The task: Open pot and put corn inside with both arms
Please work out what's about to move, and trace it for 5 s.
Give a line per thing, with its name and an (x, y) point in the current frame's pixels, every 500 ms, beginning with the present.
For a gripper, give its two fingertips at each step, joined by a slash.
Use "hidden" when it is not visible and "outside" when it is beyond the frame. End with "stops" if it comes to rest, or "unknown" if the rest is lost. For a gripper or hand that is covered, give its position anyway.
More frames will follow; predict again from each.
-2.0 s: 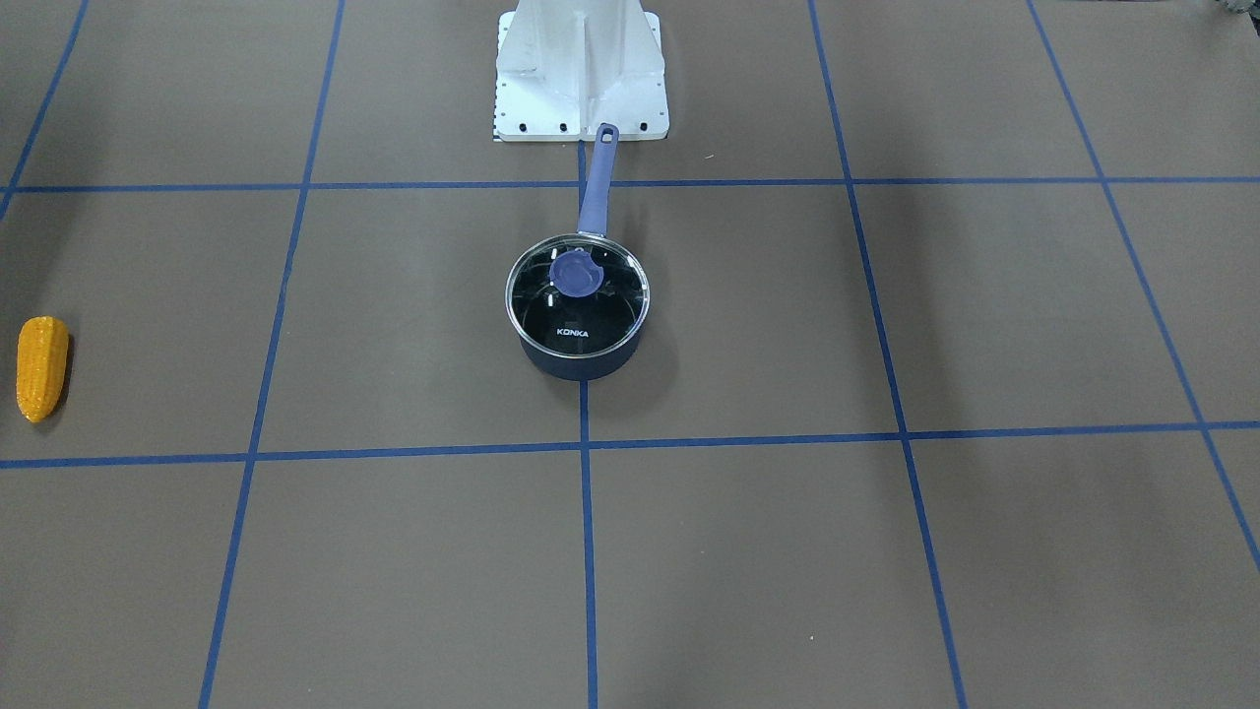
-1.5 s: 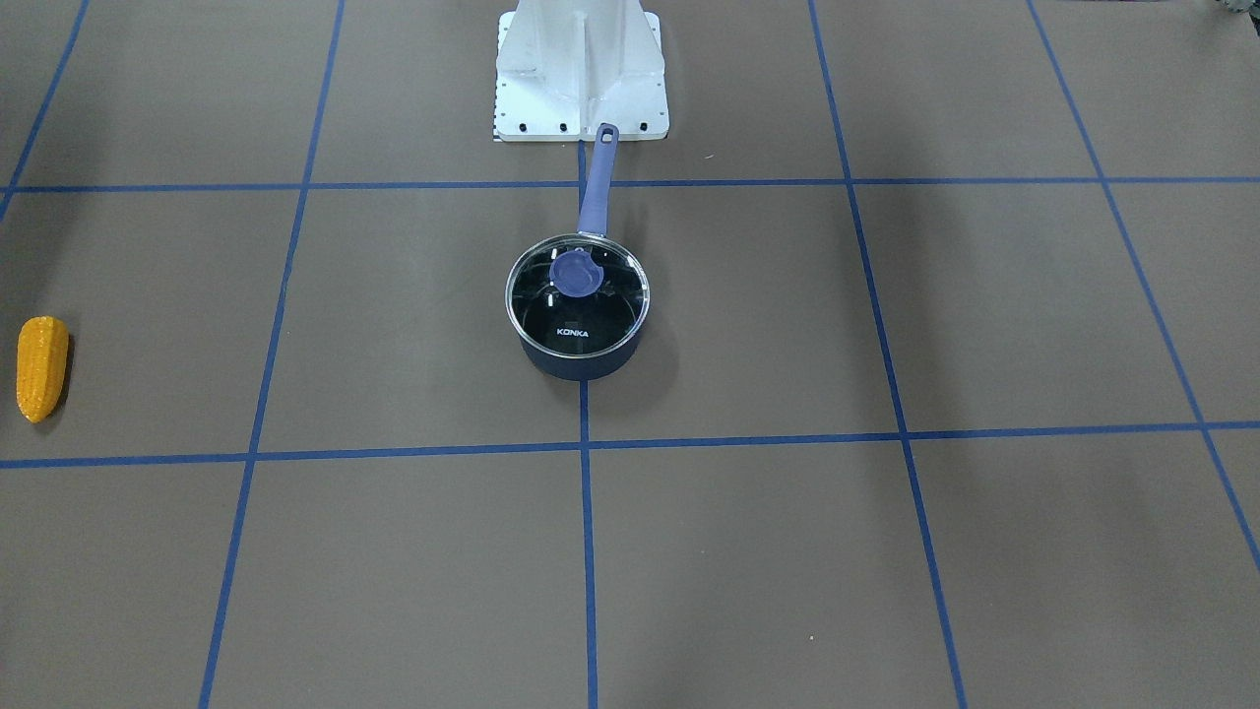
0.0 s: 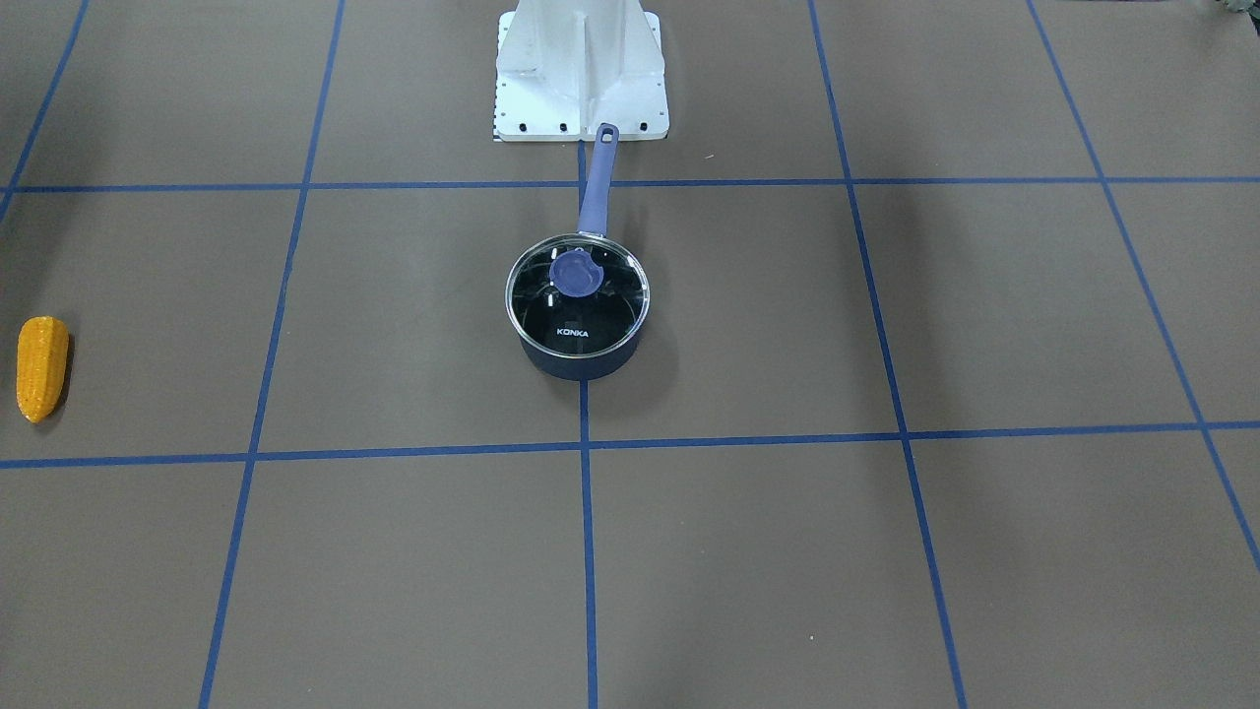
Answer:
robot's left gripper: outside outside/(1192, 303) (1018, 333)/(945, 315) (806, 285)/(726, 278) (681, 239)/(605, 235) (629, 243)/(554, 241) (621, 255)/(547, 256) (606, 264)/(532, 266) (617, 281)/(543, 284) stops

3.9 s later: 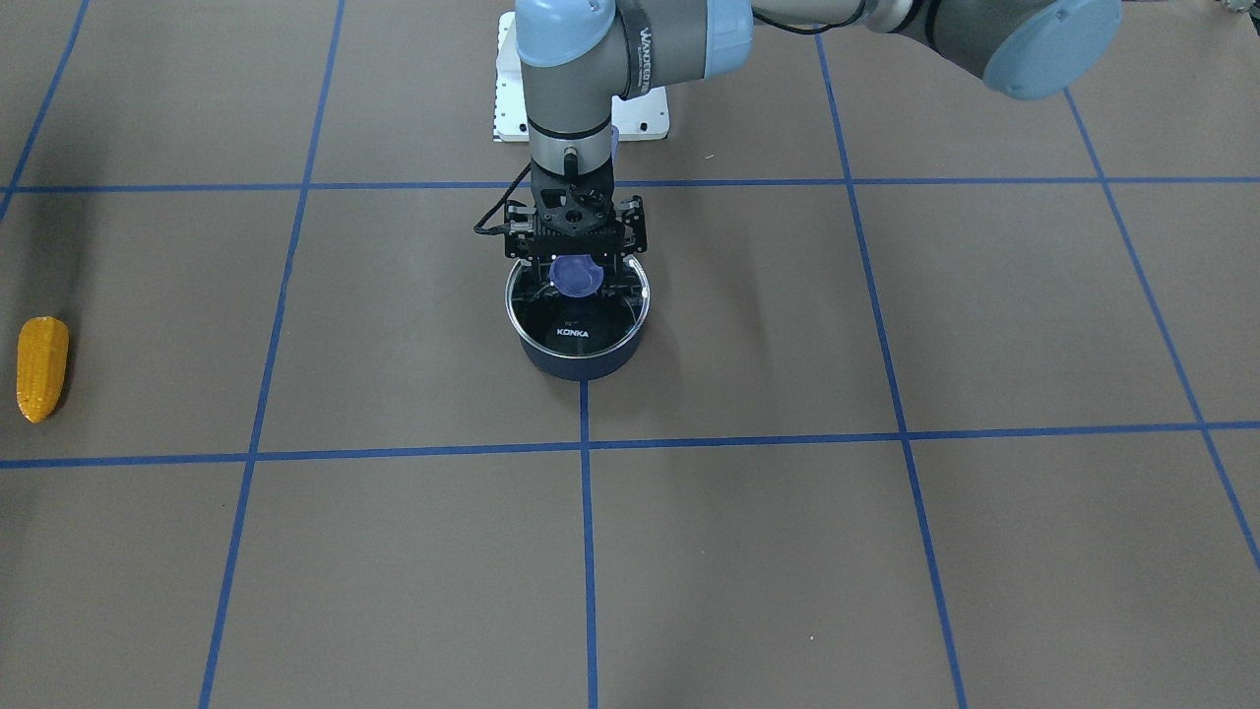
glass lid with blue knob: (577, 293) (577, 293) (577, 293) (577, 293) (572, 288) (577, 284) (674, 305) (771, 326) (848, 343) (894, 354) (923, 362)
robot's left gripper: (616, 280)/(542, 282) (618, 288)/(543, 291) (612, 289)/(538, 291) (608, 291)/(544, 292) (601, 290)/(547, 290) (593, 275)/(541, 273) (644, 270)/(590, 267) (769, 305)/(713, 297) (894, 343)/(838, 332) (943, 362)/(892, 349) (944, 368)/(895, 355)

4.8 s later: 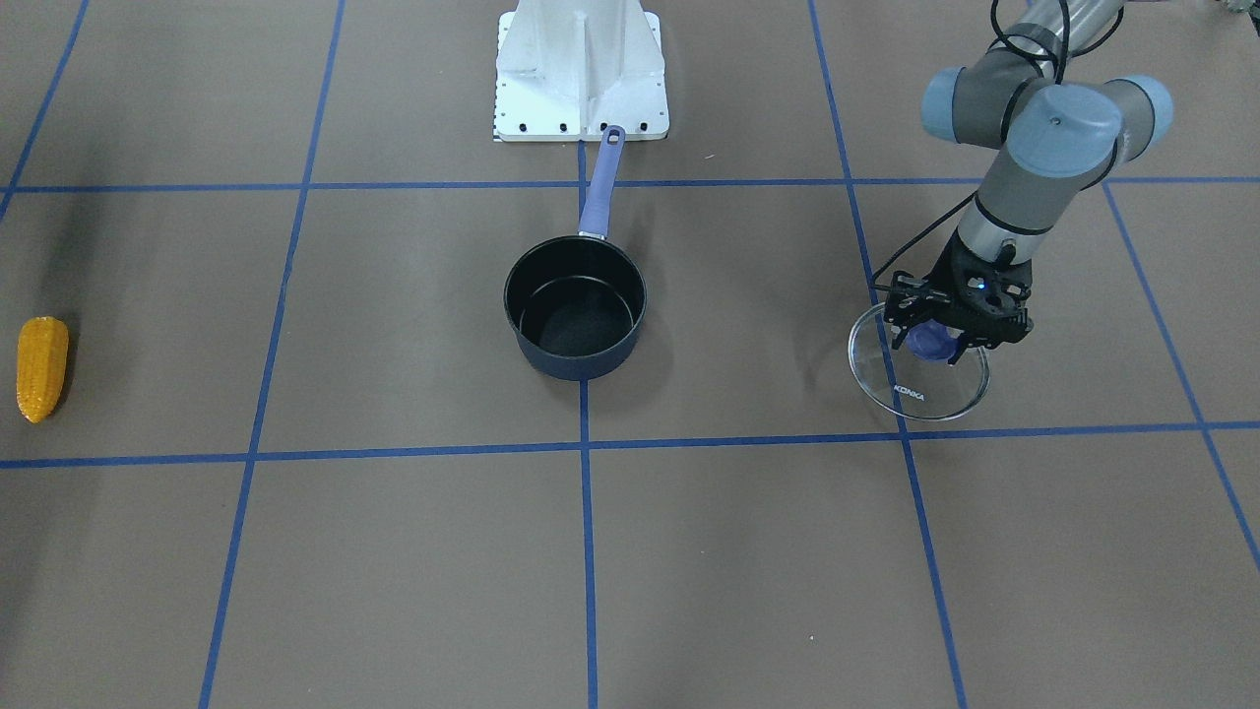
glass lid with blue knob: (917, 360) (930, 363) (942, 366) stops
yellow corn cob: (41, 368) (41, 368) (41, 368) (41, 368) (41, 368) (41, 368) (41, 368) (41, 369) (40, 371) (76, 364) (204, 336)
robot's left gripper: (948, 363)/(898, 349) (940, 368)/(893, 354) (980, 367)/(932, 350) (985, 373)/(938, 357) (995, 378)/(927, 354) (1116, 386)/(1041, 357) outside outside outside outside outside
robot's right gripper: outside outside outside outside outside outside (30, 349)/outside (66, 350)/outside (68, 358)/(12, 366) (79, 359)/(42, 366) (134, 331)/(93, 339)

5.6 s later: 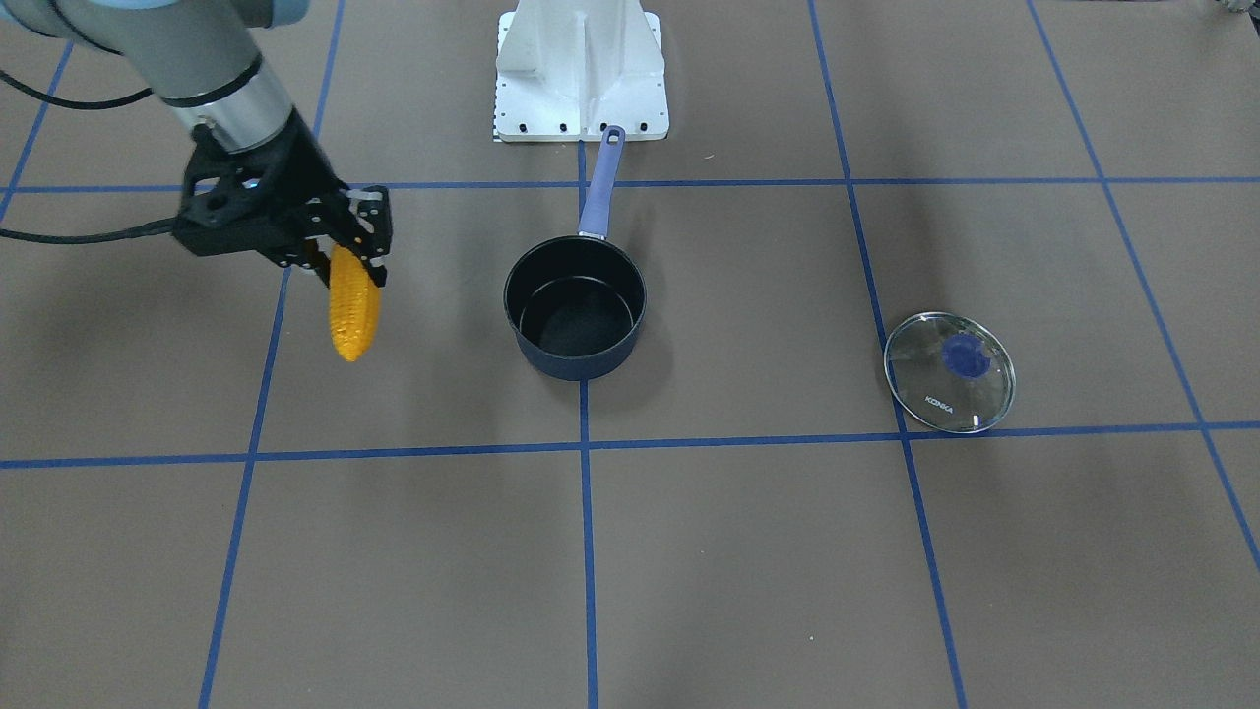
yellow corn cob: (352, 303) (444, 289) (531, 276) (561, 282) (577, 294) (592, 307) stops
robot's right gripper: (394, 284)/(354, 289) (532, 259)/(495, 262) (556, 274)/(521, 274) (585, 279)/(551, 279) (604, 280)/(553, 281) (598, 282)/(522, 282) (427, 332)/(340, 331) (113, 359)/(7, 375) outside outside outside

